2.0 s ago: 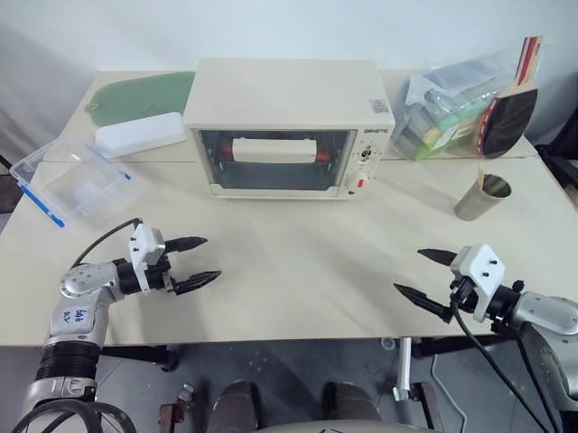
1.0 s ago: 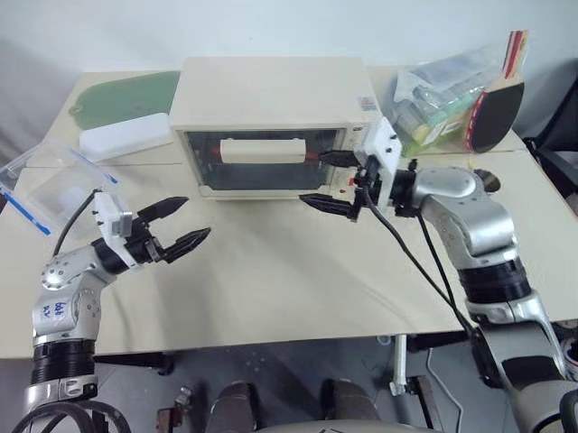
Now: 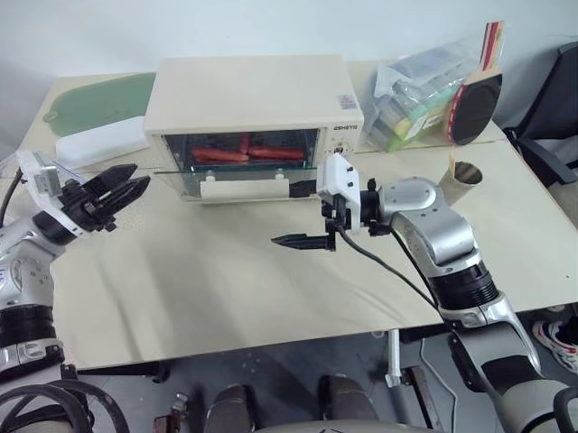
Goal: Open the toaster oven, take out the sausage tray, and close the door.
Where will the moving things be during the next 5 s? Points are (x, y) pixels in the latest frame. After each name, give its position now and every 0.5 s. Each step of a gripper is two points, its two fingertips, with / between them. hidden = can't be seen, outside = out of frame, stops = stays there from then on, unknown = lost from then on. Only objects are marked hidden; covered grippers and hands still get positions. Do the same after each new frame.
glass oven door with white handle: (247, 182) (247, 193) (256, 207) (264, 226) (258, 237) (251, 239) stops
metal tray with sausages: (247, 150) (247, 150) (256, 151) (262, 150) (254, 151) (243, 152) (240, 151) (238, 150) (238, 147) (238, 161) (244, 188)
left gripper: (137, 166)/(151, 178) (169, 180)/(172, 183) (189, 191)/(193, 194) (208, 216)/(211, 219) (212, 225)/(214, 227) (189, 193)/(193, 196) (181, 195)/(190, 200) (173, 198)/(188, 204) (166, 196)/(194, 209) (165, 194)/(193, 205) (151, 198)/(171, 198)
right gripper: (285, 189)/(270, 240) (286, 201)/(268, 253) (305, 237)/(299, 280) (334, 255)/(332, 302) (293, 180)/(276, 219) (264, 161)/(255, 183) (264, 160)/(259, 175) (264, 158)/(262, 166) (261, 158)/(261, 162) (260, 176)/(261, 180) (266, 203)/(268, 207)

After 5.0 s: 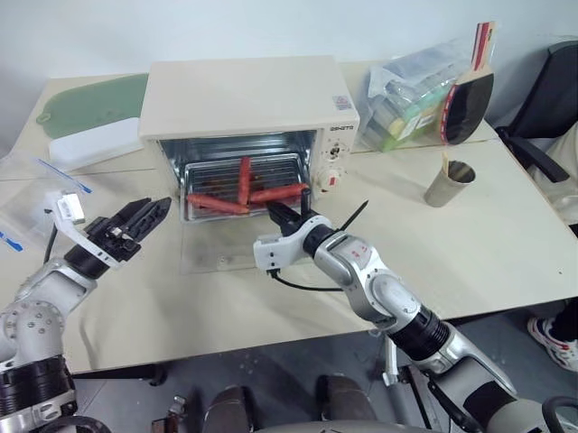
glass oven door with white handle: (250, 240) (253, 239) (256, 238) (256, 238) (263, 236) (263, 236) (263, 236) (263, 236) (263, 236) (261, 238) (257, 241)
metal tray with sausages: (244, 188) (258, 220) (260, 229) (261, 220) (256, 223) (258, 240) (238, 250) (212, 262) (186, 273) (135, 289) (85, 302)
left gripper: (151, 198)/(171, 198) (169, 215)/(172, 216) (181, 210)/(177, 225) (201, 220)/(198, 246) (220, 225)/(219, 230) (225, 231)/(223, 235) (206, 244)/(205, 249) (182, 259)/(182, 264) (158, 274)/(159, 280) (105, 299)/(107, 304) (53, 321)/(56, 327)
right gripper: (266, 203)/(268, 207) (281, 233)/(283, 237) (286, 238)/(288, 243) (288, 230)/(290, 235) (284, 232)/(286, 236) (289, 245)/(289, 251) (308, 244)/(309, 261) (333, 241)/(333, 270) (359, 238)/(358, 280) (344, 245)/(344, 269) (328, 258)/(329, 261)

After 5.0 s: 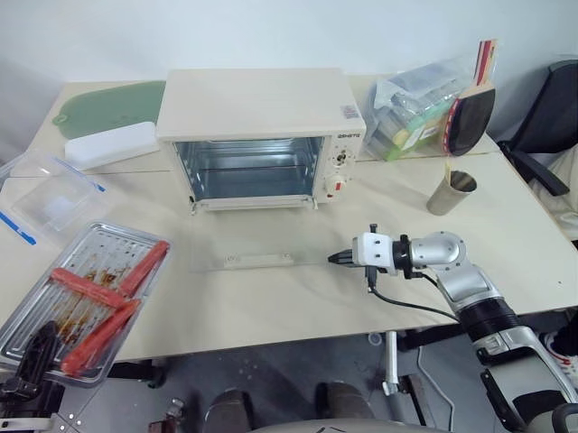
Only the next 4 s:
glass oven door with white handle: (257, 241) (260, 227) (255, 169) (257, 168) (258, 168) (270, 167) (268, 167) (251, 169) (253, 168)
metal tray with sausages: (85, 302) (75, 314) (105, 302) (191, 292) (264, 272) (282, 262) (284, 264) (274, 265) (275, 264)
left gripper: (53, 321)/(56, 327) (42, 334)/(44, 340) (77, 314)/(79, 320) (160, 289)/(160, 294) (231, 259)/(229, 263) (256, 244)/(254, 248) (253, 240)/(248, 245) (200, 256)/(199, 266) (165, 255)/(173, 291)
right gripper: (328, 258)/(329, 261) (315, 237)/(317, 241) (323, 168)/(324, 171) (312, 205)/(313, 207) (330, 231)/(331, 235) (354, 220)/(355, 223) (358, 220)/(358, 223) (362, 222)/(361, 235) (363, 222)/(361, 268)

